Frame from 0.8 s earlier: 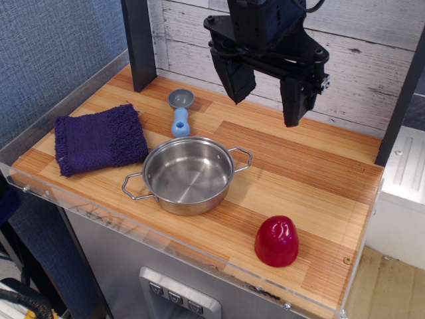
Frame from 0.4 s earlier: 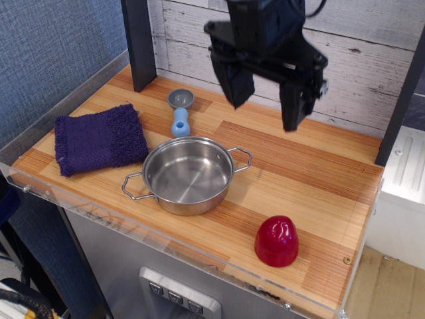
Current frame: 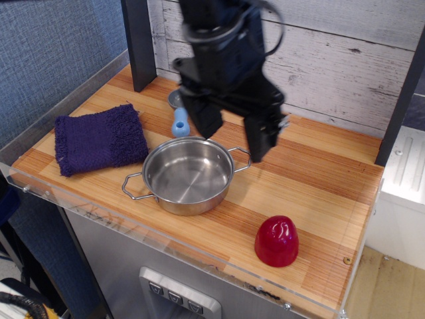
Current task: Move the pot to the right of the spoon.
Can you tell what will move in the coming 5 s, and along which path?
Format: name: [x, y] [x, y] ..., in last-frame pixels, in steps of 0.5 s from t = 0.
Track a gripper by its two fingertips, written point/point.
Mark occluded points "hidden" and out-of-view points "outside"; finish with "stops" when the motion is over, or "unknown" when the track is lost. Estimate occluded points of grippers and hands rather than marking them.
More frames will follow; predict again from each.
steel pot: [188, 175] [188, 175] [188, 175] [188, 175] [187, 176] [171, 182] [156, 189] [152, 170] [179, 101] [260, 72] [309, 105]
black robot gripper: [207, 138]/[256, 161] [193, 155]/[239, 179] [187, 172]/[231, 196] [187, 192]/[230, 215] [182, 201]/[219, 225] [183, 206]/[205, 221] [186, 206]/[197, 213] [183, 175]/[195, 182] [212, 97]/[224, 103] [292, 68]/[305, 74] [341, 106]/[354, 112]

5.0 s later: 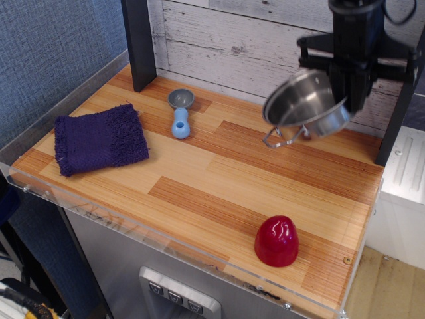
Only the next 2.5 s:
steel pot: [309, 105] [294, 134] [282, 142] [273, 144] [266, 152] [263, 154]
black robot gripper: [341, 106]/[354, 112] [324, 137]/[337, 143] [313, 154]/[325, 159] [304, 161]/[317, 167] [288, 175]/[315, 186] [279, 180]/[323, 197]

